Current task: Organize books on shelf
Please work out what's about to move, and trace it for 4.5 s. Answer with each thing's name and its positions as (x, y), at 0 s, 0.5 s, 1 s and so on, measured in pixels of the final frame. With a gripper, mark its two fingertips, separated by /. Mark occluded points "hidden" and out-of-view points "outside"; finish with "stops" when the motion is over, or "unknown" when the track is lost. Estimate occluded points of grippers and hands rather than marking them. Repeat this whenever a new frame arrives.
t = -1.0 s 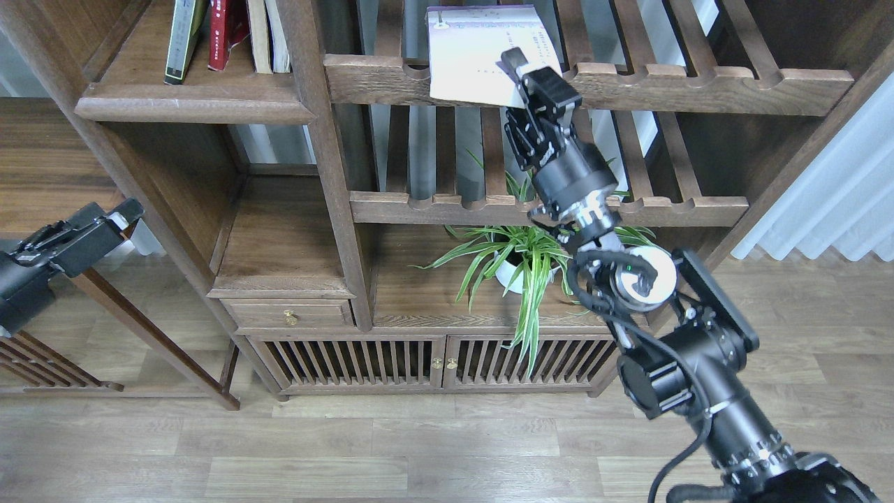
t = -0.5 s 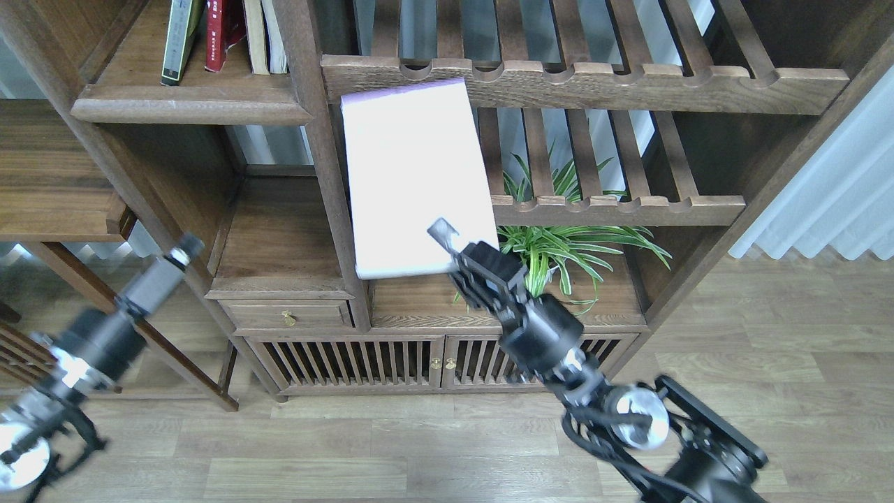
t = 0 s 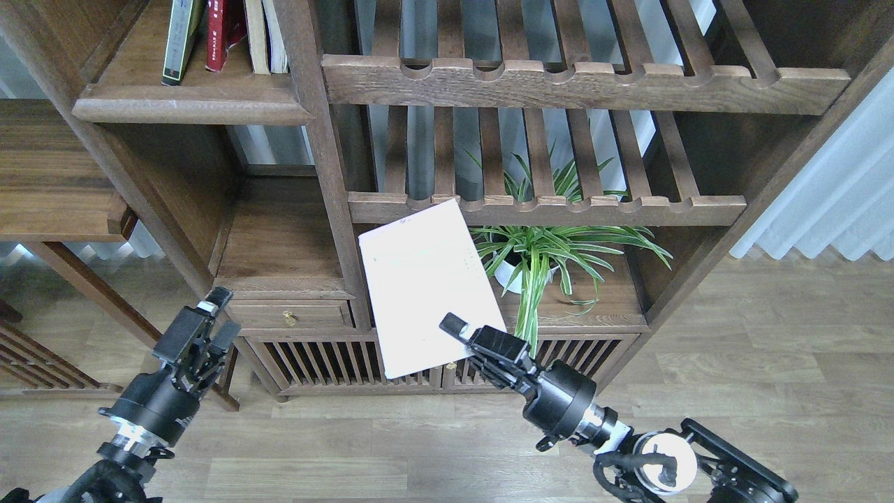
white book: (432, 288) (384, 322) (357, 342) (238, 278) (87, 76) hidden hidden hidden hidden (143, 8)
robot's left gripper: (233, 294)/(291, 326) (277, 297)/(332, 329) (317, 293)/(335, 304) (280, 285)/(280, 285) outside outside outside outside outside outside
robot's right gripper: (413, 339)/(412, 341) (358, 371)/(357, 373) (358, 381)/(356, 383) (393, 357)/(359, 421) (394, 348)/(358, 413) (388, 347)/(352, 412) (378, 342)/(340, 408) (378, 339)/(339, 405) (371, 333)/(332, 400) (369, 326)/(328, 393)

